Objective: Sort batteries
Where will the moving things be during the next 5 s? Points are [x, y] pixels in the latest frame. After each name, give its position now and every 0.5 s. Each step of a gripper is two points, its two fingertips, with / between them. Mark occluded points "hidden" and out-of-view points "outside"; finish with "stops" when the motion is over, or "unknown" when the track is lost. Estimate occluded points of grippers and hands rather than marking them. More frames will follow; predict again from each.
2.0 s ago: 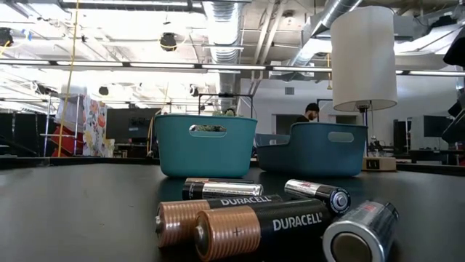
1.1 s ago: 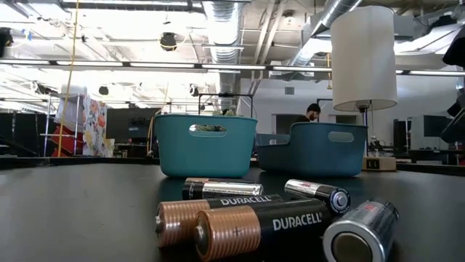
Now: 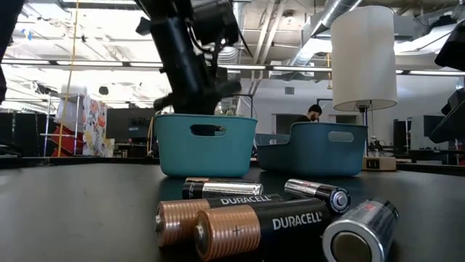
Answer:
left gripper: [209, 154]/[211, 151] [222, 160]/[227, 157] [205, 138]/[202, 133] [189, 115]/[178, 110] outside outside outside outside outside outside [148, 100]/[153, 97]
right gripper: [434, 142]/[429, 138] [434, 142]/[429, 138] [434, 143]/[429, 138] [435, 143]/[430, 139] [434, 144]/[429, 139] [432, 144]/[427, 139] [430, 144]/[425, 140] [429, 144]/[425, 140] [429, 144]/[424, 140] [429, 144]/[424, 140] [419, 144]/[414, 140]

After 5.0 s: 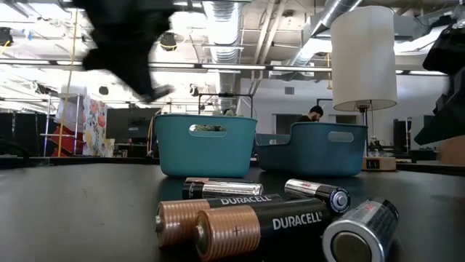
silver and black battery: [156, 95] [254, 82] hidden hidden hidden hidden hidden hidden hidden hidden hidden
left gripper: [148, 100]/[153, 97] [259, 83]/[251, 87] [297, 134]/[290, 135] [300, 134]/[291, 136] [294, 121]/[284, 125] [262, 77]/[250, 81] [172, 50]/[173, 49] outside outside outside outside
right gripper: [419, 144]/[414, 140] [418, 144]/[414, 140] [418, 144]/[414, 140] [420, 145]/[416, 141] [422, 146]/[418, 142] [429, 149]/[425, 144] [433, 149]/[428, 144] [432, 146]/[427, 142] stops

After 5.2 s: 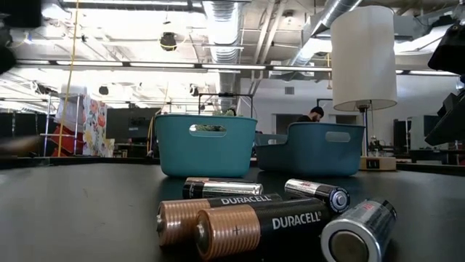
copper and black battery: [9, 148] [113, 136] [197, 127] hidden hidden hidden hidden hidden hidden hidden hidden
left gripper: outside outside [196, 134]/[191, 132] [194, 146]/[185, 144] [182, 125]/[177, 123] [141, 116]/[143, 112] [113, 147]/[116, 143] [116, 142]/[118, 139] stops
right gripper: [429, 145]/[424, 140] [424, 145]/[419, 140] [418, 145]/[413, 141] [411, 147]/[406, 143] [408, 146]/[403, 142] [399, 143]/[395, 138] [376, 132]/[373, 121] [361, 106]/[363, 91] [345, 98]/[344, 84] [328, 104]/[318, 94] [317, 110]/[302, 101]

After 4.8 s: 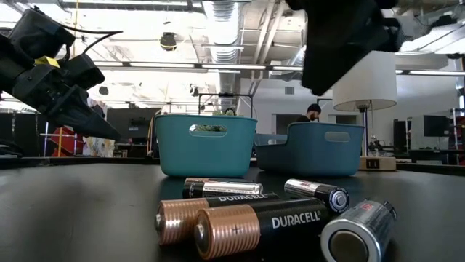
right gripper: [318, 95]/[304, 85] [317, 133]/[300, 125] [315, 151]/[304, 147] [313, 157]/[314, 157] [310, 162]/[324, 166] [305, 164]/[325, 170] [300, 163]/[320, 169] [260, 153]/[279, 159] [249, 151]/[298, 166] [282, 159]/[344, 175] [299, 174]/[348, 184]

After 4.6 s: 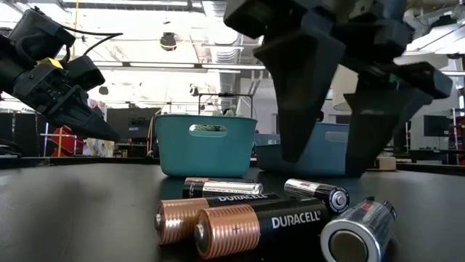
silver and black battery: [317, 195] [325, 194] [332, 192] [336, 162] [333, 88] [302, 74] hidden hidden hidden hidden hidden
right gripper: [290, 161]/[353, 177] [301, 178]/[347, 186] [313, 194]/[341, 195] [320, 173]/[335, 170] [320, 95]/[328, 96] [295, 80]/[304, 79] [311, 151]/[320, 151] [299, 96]/[310, 105] [285, 64]/[297, 79] [262, 124]/[276, 133] [236, 183]/[245, 182]

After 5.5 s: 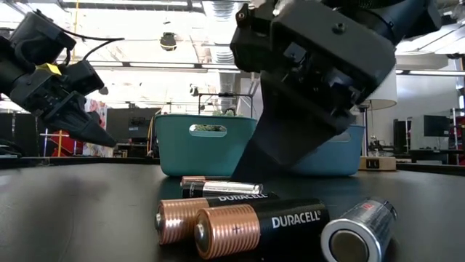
copper and black battery: [213, 185] [185, 181] [150, 177] [129, 174] [114, 172] [102, 170] [97, 170] [91, 169] [86, 168] [82, 168] [80, 167]
left gripper: [113, 147]/[116, 143] [110, 151]/[113, 148] [110, 151]/[113, 148] [110, 151]/[113, 148] [110, 151]/[113, 148] [110, 151]/[113, 148] [106, 155]/[110, 151] [102, 158]/[107, 154] [98, 161]/[104, 156] [97, 167]/[103, 163] [97, 171]/[102, 167]
right gripper: [232, 189]/[241, 187] [226, 185]/[235, 183] [231, 183]/[239, 181] [217, 148]/[230, 158] [210, 142]/[228, 155] [211, 143]/[228, 155] [211, 142]/[228, 155] [211, 142]/[229, 155] [211, 141]/[229, 154] [209, 139]/[227, 153] [209, 138]/[227, 153]

